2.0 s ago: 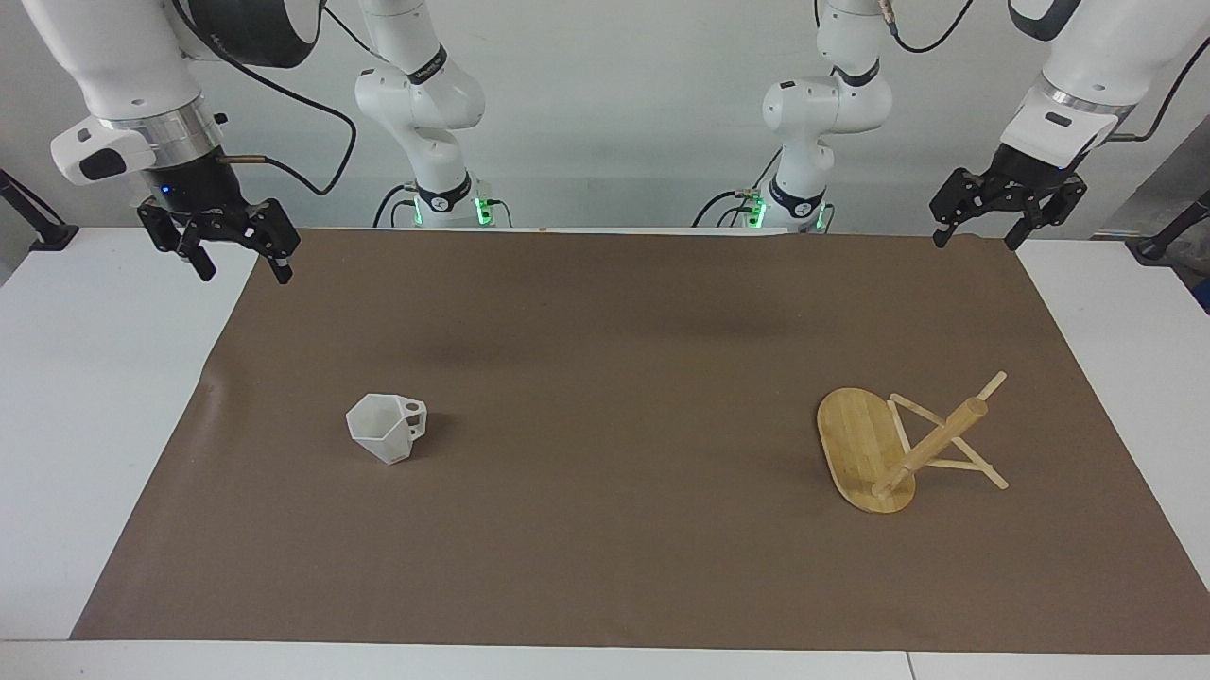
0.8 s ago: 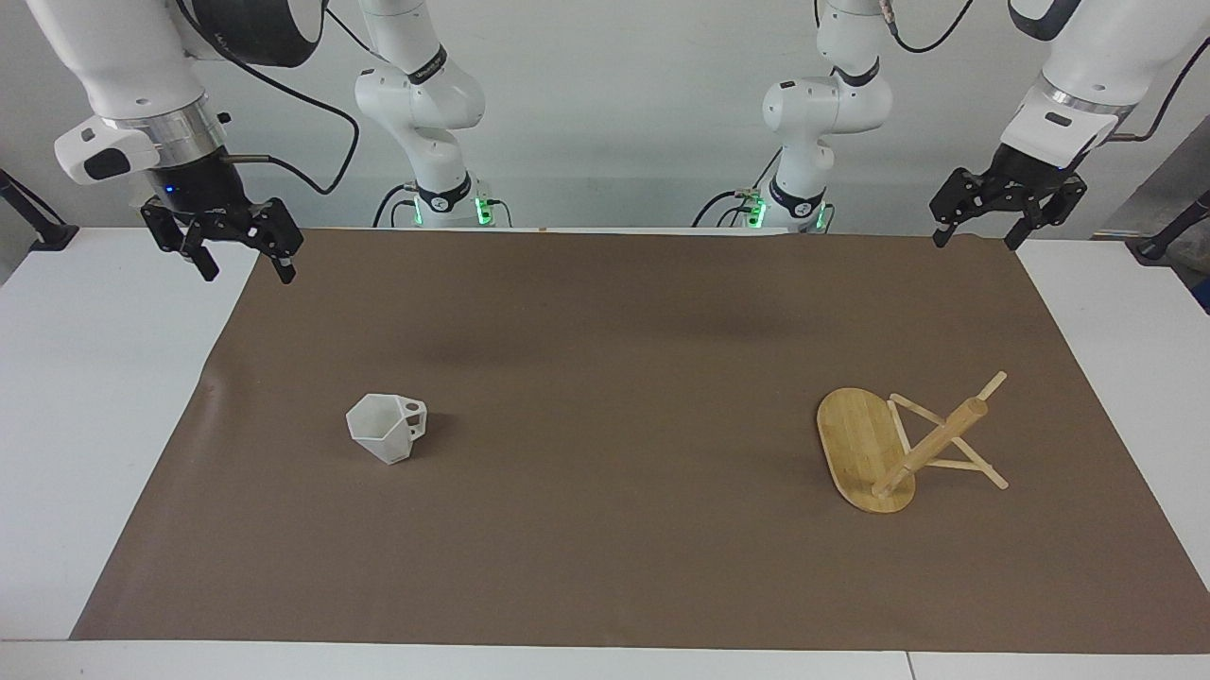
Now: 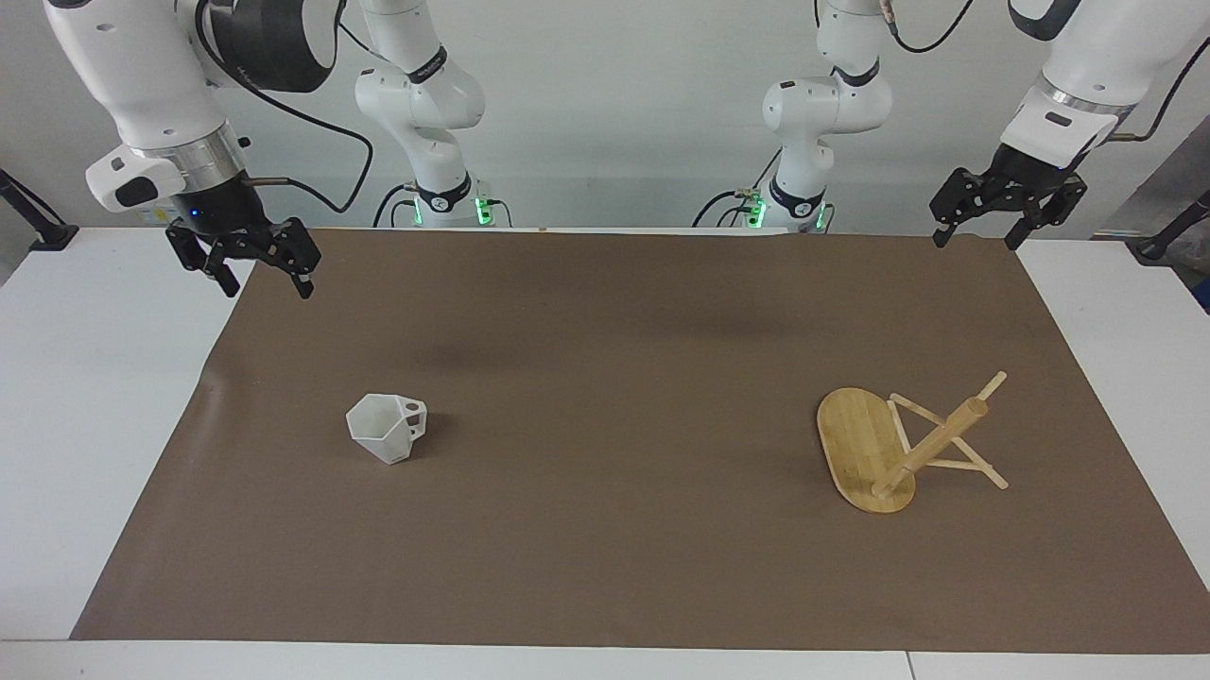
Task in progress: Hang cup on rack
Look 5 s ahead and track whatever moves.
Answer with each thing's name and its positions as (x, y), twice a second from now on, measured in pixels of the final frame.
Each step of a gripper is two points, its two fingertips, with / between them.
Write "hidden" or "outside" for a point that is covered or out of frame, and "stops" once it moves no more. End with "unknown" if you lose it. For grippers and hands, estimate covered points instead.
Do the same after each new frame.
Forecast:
left gripper: (233, 295)/(306, 297) (253, 339)/(321, 343) (279, 404)/(345, 406) (300, 430)/(364, 428) (308, 429)/(370, 427) (313, 425)/(376, 423) (319, 425)/(369, 423) (330, 425)/(364, 423) (341, 427)/(356, 425) stops

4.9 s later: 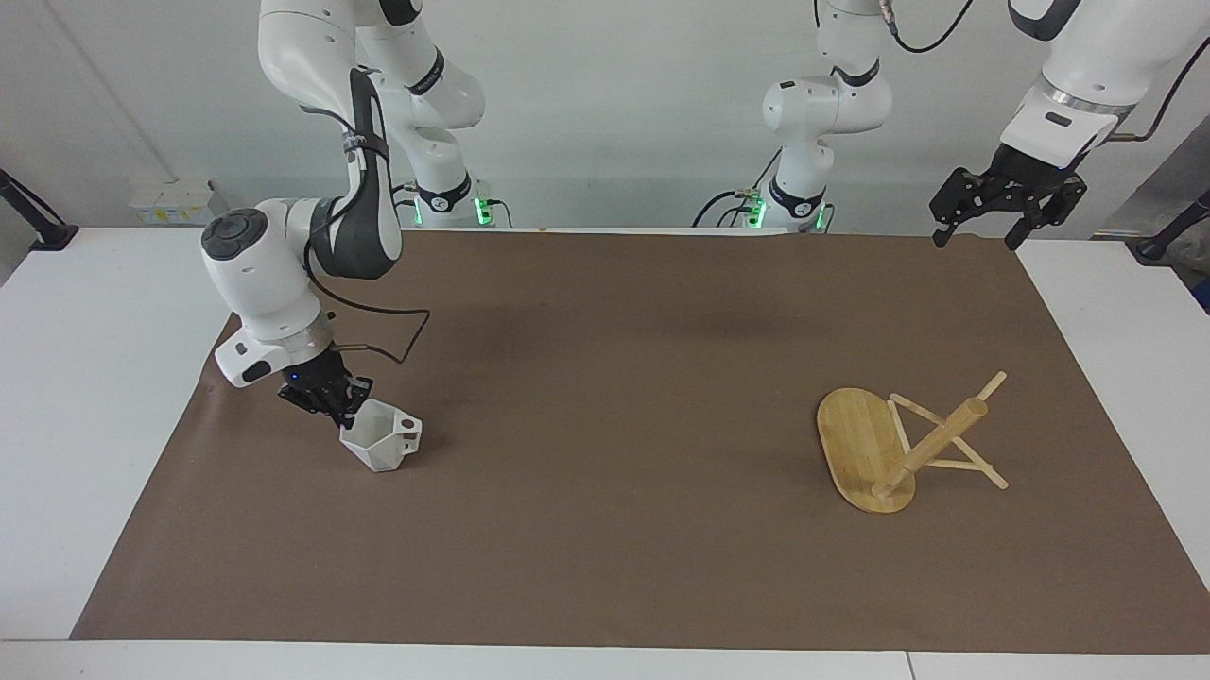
white faceted cup: (380, 434) (387, 418) (452, 403) (541, 368) (597, 338) (647, 297) (689, 276) (714, 262) (718, 262) stops
left gripper: (342, 427)/(352, 427) (348, 410)/(357, 406) (410, 398)/(419, 392) (498, 371)/(506, 362) (554, 346)/(561, 337) (603, 314)/(611, 304) (645, 294)/(653, 285) (671, 282)/(677, 273) stops
right gripper: (940, 246)/(1011, 247) (940, 246)/(1011, 247) (940, 246)/(1011, 247) (940, 246)/(1011, 247) (940, 246)/(1011, 247) (940, 246)/(1011, 247) (940, 246)/(1011, 247) (940, 246)/(1011, 247) (940, 246)/(1011, 247) (916, 242)/(991, 256) (861, 247)/(923, 288)

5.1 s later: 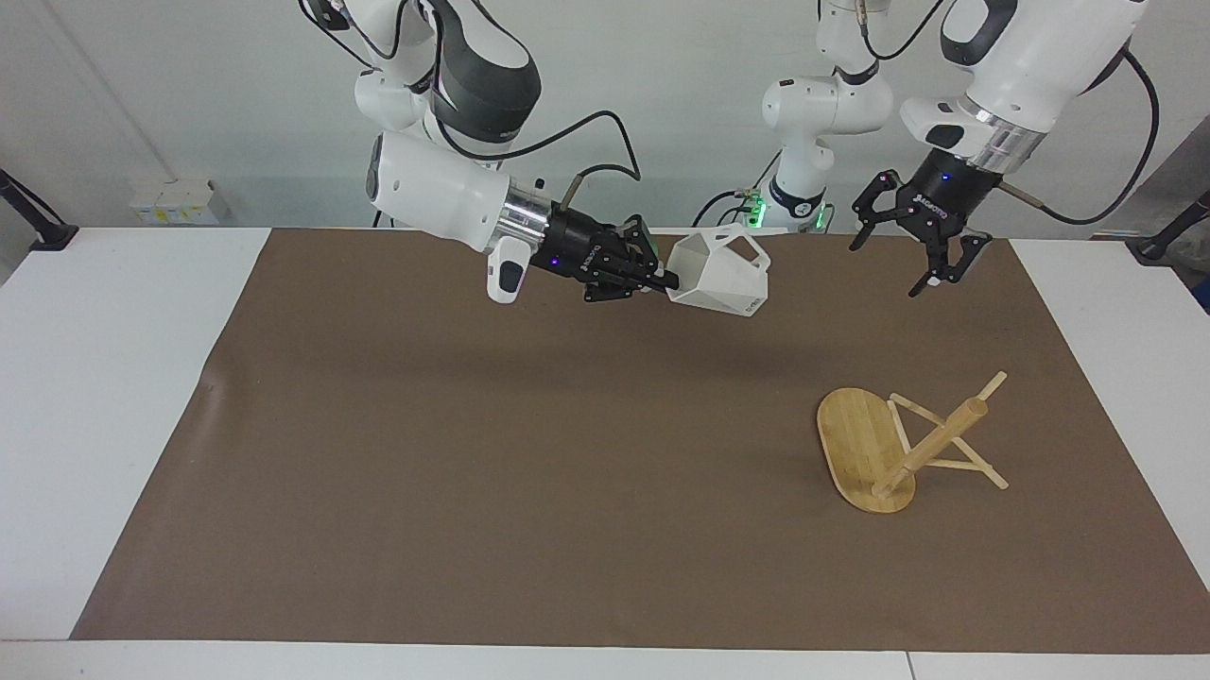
white faceted cup: (718, 272) (718, 272) (719, 272) (720, 271) (718, 272) (715, 272) (715, 272) (718, 278) (750, 296) (816, 329) (839, 383)
left gripper: (673, 289)/(679, 280) (673, 289)/(679, 280) (674, 289)/(679, 280) (675, 289)/(680, 280) (673, 289)/(679, 280) (671, 293)/(677, 283) (671, 295)/(679, 283) (670, 299)/(686, 275) (632, 319)/(661, 290) (552, 360)/(603, 328) (380, 391)/(446, 377)
right gripper: (853, 247)/(913, 293) (841, 244)/(896, 291) (777, 249)/(819, 299) (735, 254)/(765, 311) (732, 256)/(756, 313) (730, 261)/(751, 312) (730, 263)/(753, 314) (734, 265)/(757, 316) (757, 278)/(788, 321) (801, 302)/(851, 329) (812, 356)/(871, 368)

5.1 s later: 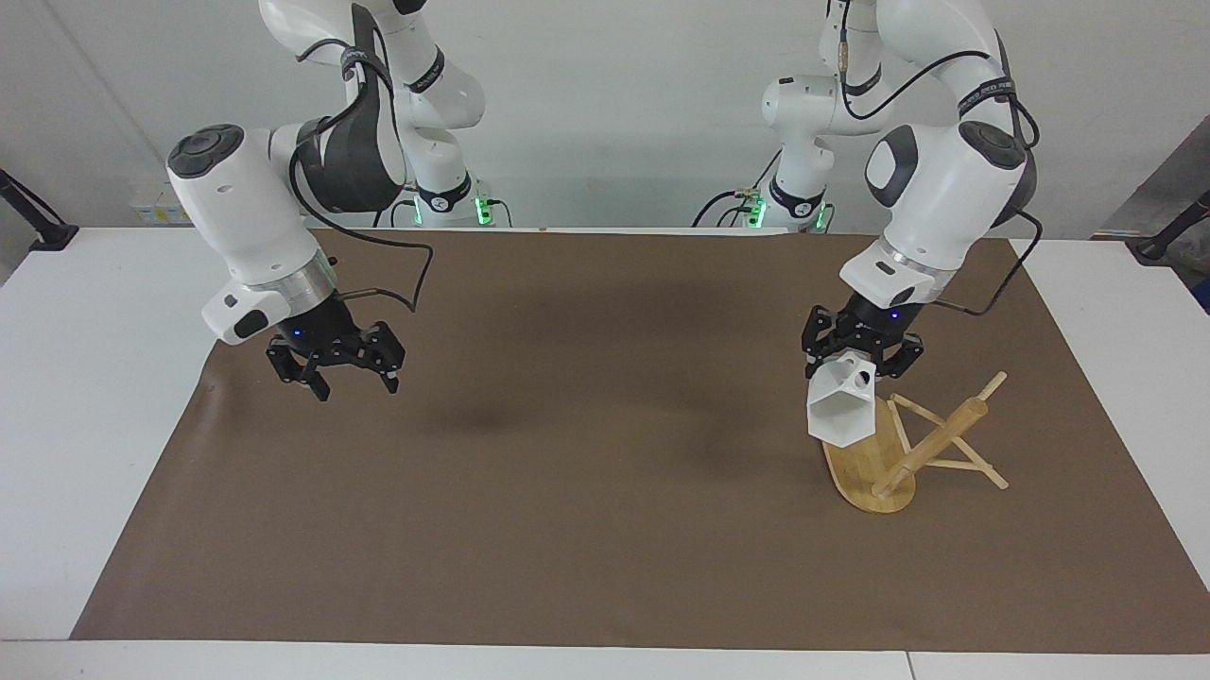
white faceted cup: (841, 400) (859, 414) (877, 421) (894, 425) (903, 427) (903, 433) stops
left gripper: (323, 399)/(393, 391) (276, 366)/(348, 364) (250, 332)/(322, 334) (237, 305)/(310, 308) (238, 297)/(310, 298) stops
right gripper: (811, 374)/(872, 382) (821, 390)/(885, 393) (834, 396)/(897, 396) (848, 401)/(910, 397) (857, 402)/(921, 397) (873, 380)/(935, 380) (893, 353)/(957, 357) (918, 317)/(988, 320) (934, 282)/(1006, 286) stops

